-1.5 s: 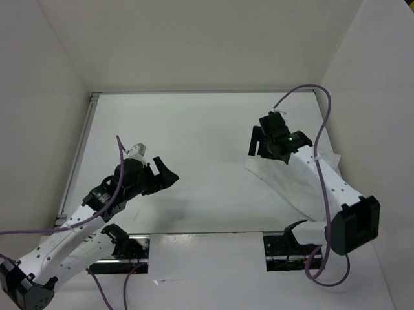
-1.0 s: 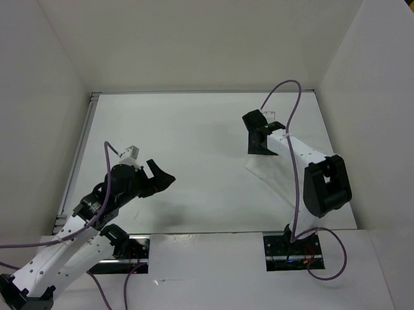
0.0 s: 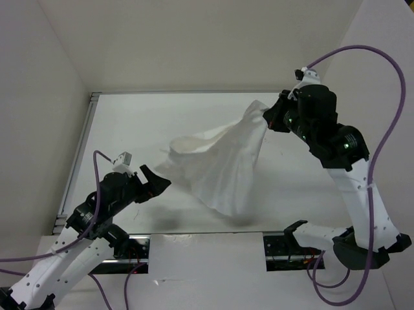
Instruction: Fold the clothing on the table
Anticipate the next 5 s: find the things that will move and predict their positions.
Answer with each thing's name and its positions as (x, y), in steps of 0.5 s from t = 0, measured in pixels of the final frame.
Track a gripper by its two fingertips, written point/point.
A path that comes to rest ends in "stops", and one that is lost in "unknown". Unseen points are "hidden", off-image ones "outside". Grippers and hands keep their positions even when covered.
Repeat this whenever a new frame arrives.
white pleated skirt: (219, 160) (222, 164) (224, 168) (227, 173) (228, 170) (228, 170) (228, 170) (230, 170) (228, 170) stops
robot's left gripper: (155, 187)/(170, 181) (156, 190)/(171, 183) (157, 189)/(173, 183) (162, 184)/(179, 178) (184, 157)/(202, 155) (181, 150)/(191, 146) (189, 151)/(192, 149) (199, 144)/(199, 144) (200, 135)/(200, 135) (197, 137)/(197, 137) (197, 138)/(197, 138)
robot's right gripper: (264, 113)/(264, 113) (251, 133)/(251, 133) (260, 141)/(260, 141) (241, 130)/(243, 131) (253, 119)/(262, 122) (255, 123)/(264, 126) (255, 124)/(265, 127) (255, 124)/(265, 127) (250, 128)/(257, 129) (237, 124)/(244, 125) (234, 120)/(241, 121)

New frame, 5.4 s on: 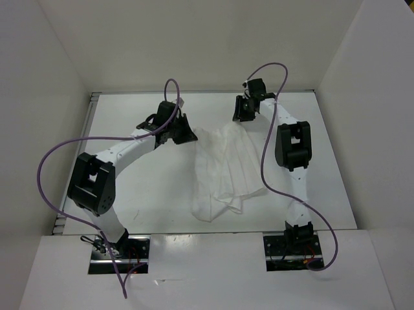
white pleated skirt: (226, 170) (217, 164) (217, 119) (217, 132) (214, 126) (209, 102) (216, 163) (221, 198) (220, 146) (217, 124) (219, 154)
robot's left gripper: (196, 138)/(196, 138) (182, 132)/(182, 132) (172, 101)/(172, 101) (163, 93)/(163, 93) (160, 96)/(160, 96) (158, 74)/(158, 74) (175, 177)/(175, 177) (167, 194)/(167, 194) (171, 124)/(171, 124) (169, 94)/(169, 94) (184, 169)/(184, 169)
robot's right gripper: (233, 120)/(239, 121) (242, 112)/(242, 112) (255, 82)/(255, 82) (251, 97)/(251, 97) (258, 93)/(258, 93) (255, 76)/(255, 76) (243, 171)/(243, 171) (248, 191)/(248, 191) (257, 119)/(257, 119) (262, 87)/(262, 87) (246, 178)/(246, 178)

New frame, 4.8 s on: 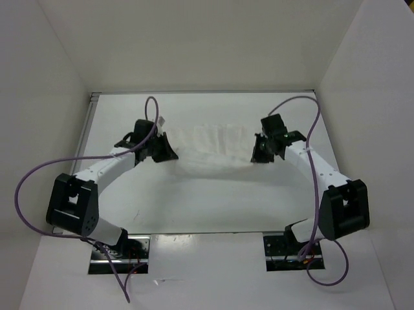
white pleated skirt: (216, 151) (224, 157) (232, 162) (232, 157) (232, 153) (232, 150) (233, 150) (239, 152) (240, 153) (236, 153) (225, 153)
robot's left gripper: (178, 156)/(178, 156) (184, 166)/(184, 166) (195, 138)/(195, 138) (195, 139)/(195, 139) (186, 144)/(186, 144) (187, 128)/(187, 128) (189, 133)/(189, 133) (181, 130)/(191, 127) (195, 127)/(195, 127) (221, 133)/(221, 133) (193, 153)/(193, 153)
robot's right gripper: (252, 160)/(252, 160) (250, 178)/(250, 178) (269, 161)/(269, 161) (271, 147)/(271, 147) (269, 144)/(269, 144) (262, 125)/(262, 125) (263, 128)/(263, 128) (271, 140)/(283, 144) (271, 135)/(285, 141) (275, 143)/(287, 149) (282, 145)/(292, 152)

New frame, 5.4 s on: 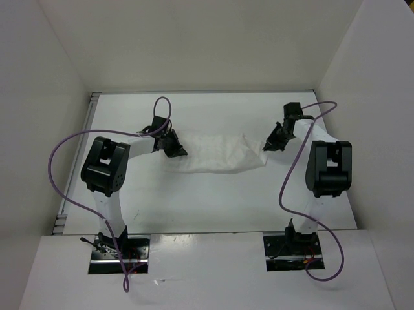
white pleated skirt: (217, 153) (216, 155) (214, 159) (211, 163) stops
robot's left gripper: (186, 153)/(186, 153) (185, 153)/(185, 153) (184, 153)/(184, 153) (191, 143)/(191, 143) (212, 146)/(212, 146) (213, 151)/(213, 151) (211, 157)/(211, 157) (209, 160)/(209, 160) stops
robot's right gripper: (264, 149)/(264, 149) (243, 156)/(243, 156) (249, 179)/(249, 179) (251, 188)/(251, 188) (254, 159)/(268, 169) (251, 170)/(265, 181) (248, 169)/(261, 180) (246, 162)/(257, 175) (251, 164)/(263, 176) (249, 165)/(260, 178) (240, 163)/(251, 175)

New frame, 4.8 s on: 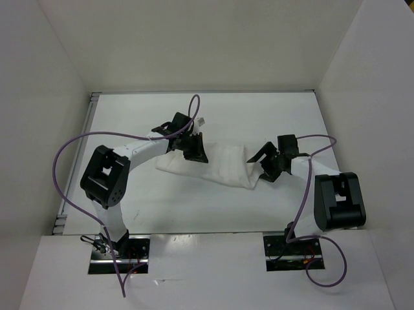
white pleated skirt: (211, 163) (206, 163) (209, 162) (209, 160) (209, 158) (210, 156) (209, 155) (208, 154) (211, 154) (210, 155) (208, 156)
robot's left gripper: (208, 162)/(208, 162) (205, 162)/(205, 162) (205, 163)/(205, 163) (205, 171)/(205, 171) (213, 173)/(213, 173) (222, 174)/(222, 174) (179, 153)/(184, 151) (162, 160)/(164, 159) (181, 163)/(183, 162) (182, 166)/(184, 166) (173, 150)/(175, 149)
robot's right gripper: (248, 162)/(258, 175) (237, 171)/(238, 172) (242, 169)/(242, 169) (241, 168)/(241, 168) (232, 154)/(232, 154) (226, 149)/(226, 149) (233, 149)/(233, 149) (231, 146)/(231, 146) (212, 144)/(212, 144) (197, 151)/(200, 153) (184, 133)/(190, 137)

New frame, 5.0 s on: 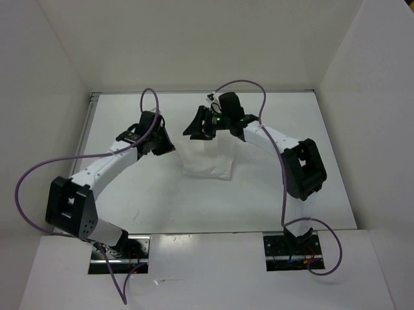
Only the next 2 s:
robot's left gripper: (173, 150)/(175, 149) (198, 164)/(199, 164) (197, 176)/(197, 176) (173, 157)/(184, 156) (157, 187)/(167, 181)
robot's right gripper: (184, 133)/(190, 137) (217, 127)/(223, 131) (230, 137)/(237, 140) (257, 149)/(269, 153) (263, 163)/(273, 170)

